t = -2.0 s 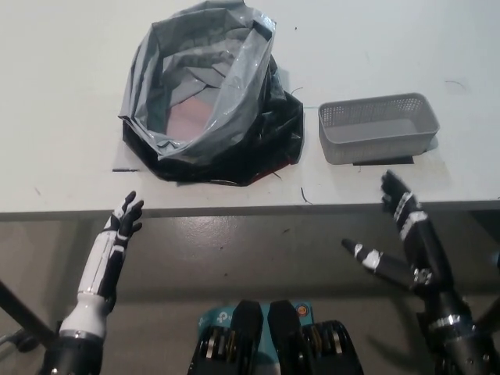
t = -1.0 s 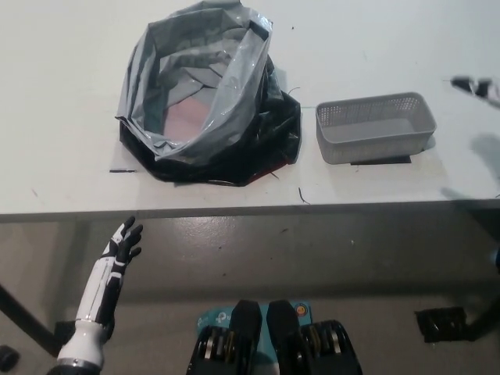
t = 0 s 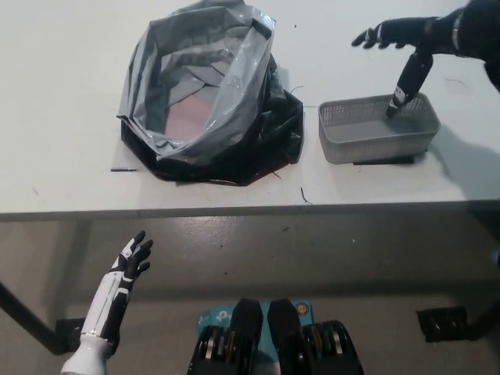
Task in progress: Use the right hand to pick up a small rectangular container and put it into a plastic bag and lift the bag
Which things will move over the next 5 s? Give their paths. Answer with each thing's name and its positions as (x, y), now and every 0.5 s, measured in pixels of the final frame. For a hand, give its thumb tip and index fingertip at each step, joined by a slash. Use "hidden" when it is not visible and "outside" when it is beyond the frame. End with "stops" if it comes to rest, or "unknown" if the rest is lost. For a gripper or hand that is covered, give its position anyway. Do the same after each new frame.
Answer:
grey perforated rectangular container: (378, 129) (378, 129) (379, 129) (379, 129) (379, 129) (379, 129) (379, 129) (383, 133) (386, 134) (377, 130) (378, 95)
left hand: (134, 257)/(143, 232) (136, 258)/(145, 231) (137, 259)/(146, 231) (138, 258)/(146, 231) (139, 257)/(146, 230) (140, 256)/(147, 227) (140, 254)/(147, 225) (142, 254)/(148, 224) (144, 249)/(149, 218) (146, 245)/(149, 214) (149, 237)/(150, 207)
right hand: (389, 116)/(352, 45) (391, 134)/(361, 72) (390, 148)/(362, 93) (385, 146)/(357, 91) (378, 128)/(349, 70) (376, 132)/(347, 75) (367, 148)/(336, 93) (368, 160)/(341, 106) (372, 161)/(345, 107) (348, 142)/(357, 93) (350, 98)/(372, 51)

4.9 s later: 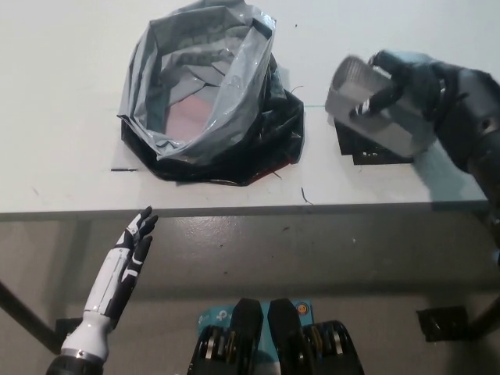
grey perforated rectangular container: (380, 105) (371, 53) hidden (197, 0) (173, 13) (155, 38) (169, 63) (195, 81) (213, 92) (218, 103) (219, 105)
black and grey plastic bag: (209, 98) (209, 98) (209, 98) (208, 98) (208, 98) (209, 98) (212, 95) (220, 91) (225, 90) stops
left hand: (149, 237)/(150, 207) (149, 236)/(151, 206) (148, 239)/(150, 210) (150, 247)/(152, 218) (153, 252)/(156, 222) (157, 248)/(160, 218) (160, 243)/(163, 213) (162, 241)/(165, 210) stops
right hand: (351, 114)/(370, 64) (348, 34)/(383, 0) outside outside (137, 0)/(178, 0) (127, 10)/(173, 1) (138, 40)/(188, 15) (170, 62)/(207, 27) (201, 61)/(226, 21) (222, 43)/(247, 3) outside

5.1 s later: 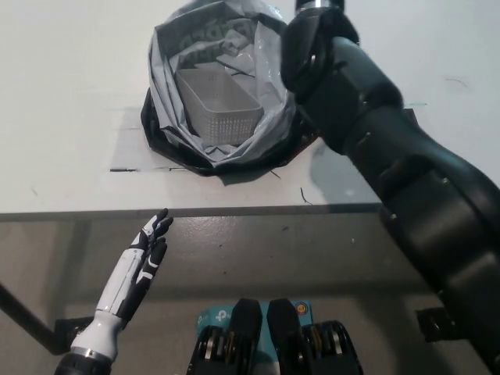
grey perforated rectangular container: (219, 105) (218, 105) (218, 106) (219, 106) (221, 107) (217, 111) (214, 114) (199, 108) (154, 20) hidden hidden
black and grey plastic bag: (227, 89) (227, 89) (227, 89) (227, 89) (228, 89) (227, 92) (228, 95) (221, 83) (194, 4) (191, 0) (207, 0)
left hand: (164, 242)/(166, 209) (164, 242)/(166, 209) (164, 243)/(167, 209) (165, 243)/(167, 209) (165, 244)/(168, 209) (166, 244)/(168, 209) (167, 242)/(169, 208) (168, 232)/(171, 197) (168, 232)/(170, 198) (170, 228)/(173, 194) (177, 228)/(180, 192)
right hand: outside outside (260, 24)/(307, 2) (260, 61)/(302, 6) (263, 85)/(302, 23) (258, 91)/(294, 60) (259, 87)/(288, 72) (258, 53)/(281, 38) outside outside outside

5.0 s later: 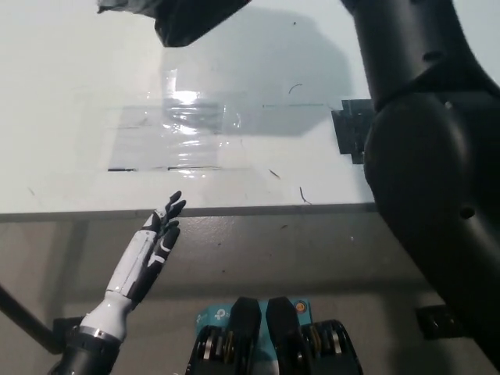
grey perforated rectangular container: hidden (178, 73) (167, 70) (180, 81) (216, 100) (239, 103) (250, 103) (260, 102) (261, 102) (260, 102) (255, 103)
black and grey plastic bag: (207, 0) (211, 61) (201, 55) (213, 66) (249, 88) (269, 86) (273, 83) (276, 86) (277, 86) (278, 86) (273, 87)
left hand: (177, 228)/(180, 192) (187, 240)/(185, 203) (189, 239)/(188, 200) (192, 240)/(190, 200) (192, 240)/(191, 201) (192, 238)/(191, 200) (190, 237)/(191, 199) (191, 238)/(191, 199) (190, 237)/(191, 199) (186, 228)/(190, 194) (185, 213)/(189, 179)
right hand: outside (222, 6)/(242, 0) (212, 0)/(232, 0) (223, 8)/(246, 3) (244, 29)/(272, 10) (275, 47)/(304, 2) (302, 45)/(322, 0) outside outside outside (410, 159)/(454, 52)

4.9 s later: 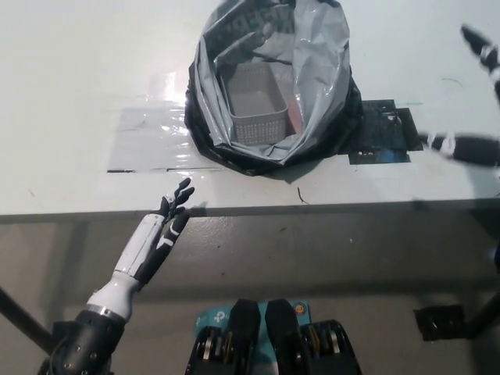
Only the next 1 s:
left hand: (185, 213)/(189, 179) (186, 213)/(188, 180) (178, 250)/(180, 218)
right hand: (419, 138)/(462, 27) (374, 240)/(419, 153) (354, 305)/(387, 222)

